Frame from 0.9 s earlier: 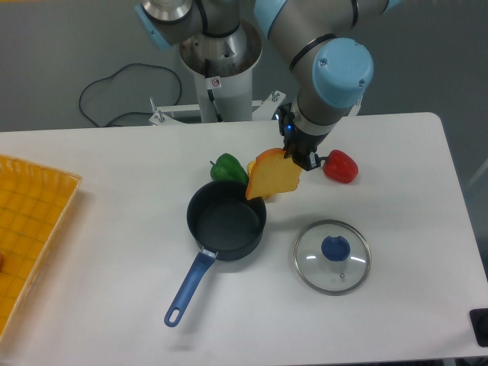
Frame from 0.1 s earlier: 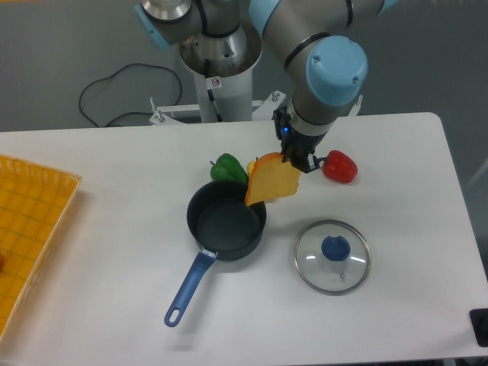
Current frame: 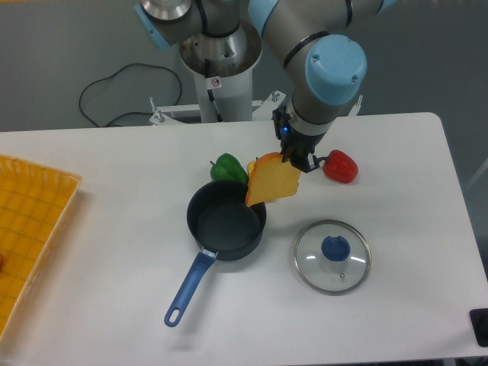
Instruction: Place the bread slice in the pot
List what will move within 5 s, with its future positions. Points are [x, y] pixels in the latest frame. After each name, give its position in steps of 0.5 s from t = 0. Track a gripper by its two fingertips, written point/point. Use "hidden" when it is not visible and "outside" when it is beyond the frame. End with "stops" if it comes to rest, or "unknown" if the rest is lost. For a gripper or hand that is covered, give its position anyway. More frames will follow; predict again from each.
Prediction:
orange bread slice: [271, 178] [270, 180] [264, 191] [253, 207] [241, 224] [237, 238] [231, 247] [227, 245] [227, 237] [227, 229] [227, 224]
gripper: [288, 159]/[287, 156] [286, 158]/[285, 155] [280, 164]/[277, 161] [262, 188]/[259, 186] [251, 198]/[249, 196] [252, 200]/[250, 198] [235, 227]/[233, 225] [232, 218]/[230, 216] [235, 209]/[233, 207] [232, 202]/[231, 200] [231, 194]/[230, 192]

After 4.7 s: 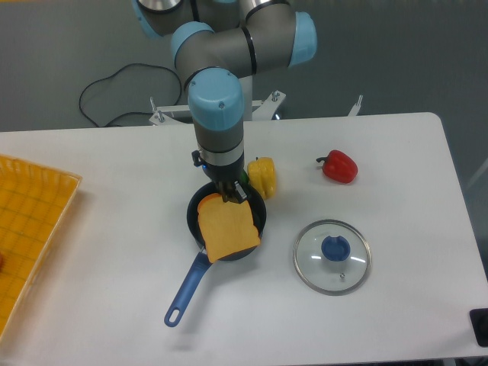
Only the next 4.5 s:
gripper: [231, 199]/[230, 197] [229, 193]/[227, 191] [228, 192]/[226, 190] [226, 192]/[224, 189] [230, 196]/[223, 187] [240, 206]/[218, 175] [242, 207]/[219, 176] [252, 225]/[228, 193] [257, 230]/[231, 198] [257, 237]/[231, 205]

